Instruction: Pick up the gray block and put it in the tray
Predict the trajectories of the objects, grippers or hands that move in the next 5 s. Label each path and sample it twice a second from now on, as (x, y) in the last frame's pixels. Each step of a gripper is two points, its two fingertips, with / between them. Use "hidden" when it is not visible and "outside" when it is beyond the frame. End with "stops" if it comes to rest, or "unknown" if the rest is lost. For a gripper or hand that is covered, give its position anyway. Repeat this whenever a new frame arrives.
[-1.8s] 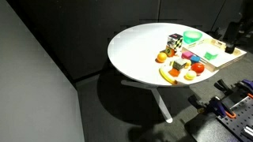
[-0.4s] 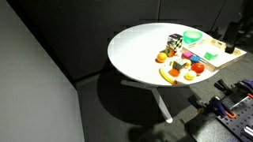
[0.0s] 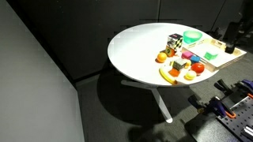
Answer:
gripper: (250, 45)/(229, 53) (250, 46)/(229, 54) (244, 44)/(223, 51) (242, 37)/(222, 44) (239, 35)/(224, 42) (239, 34)/(224, 41) (237, 37)/(225, 44) (235, 39)/(224, 45) (235, 39)/(224, 45) (233, 41)/(223, 47) (226, 38)/(216, 44)

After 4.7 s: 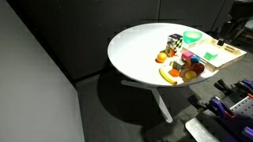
gripper: (230, 40)/(220, 45) (223, 36)/(213, 42) (216, 33)/(206, 38) (204, 33)/(195, 39) (197, 34)/(189, 40) (192, 33)/(186, 40) (192, 34)/(186, 41) (189, 39)/(184, 46) (185, 40)/(179, 48) (184, 43)/(174, 49) (185, 47)/(175, 54)

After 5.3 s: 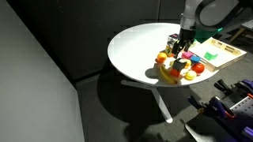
gripper: (185, 51)/(175, 58) (184, 56)/(174, 61) (182, 57)/(173, 62) (183, 56)/(174, 61) (186, 56)/(176, 61) (191, 55)/(182, 60) (192, 55)/(182, 60) (189, 58)/(180, 64) (186, 59)/(178, 65) (186, 60)/(177, 66) (183, 62)/(177, 67)

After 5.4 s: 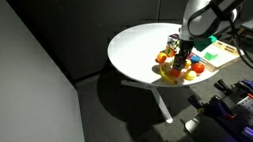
gray block: (179, 65) (178, 60) (181, 56) (185, 52) (195, 51) (203, 50) (211, 49) (216, 48) (218, 53) (215, 60) (215, 60)
gripper: (182, 63)/(178, 66) (181, 59)/(176, 62) (181, 53)/(176, 56) (188, 51)/(183, 54) (198, 50)/(192, 53) (207, 50)/(201, 52) (215, 49)/(209, 50) (222, 48)/(215, 50) (224, 48)/(216, 49) (227, 46)/(214, 48) (223, 45)/(211, 47)

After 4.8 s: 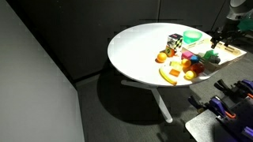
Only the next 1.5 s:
gripper: (225, 46)/(213, 48) (220, 41)/(208, 43) (213, 37)/(202, 40) (209, 38)/(199, 42)

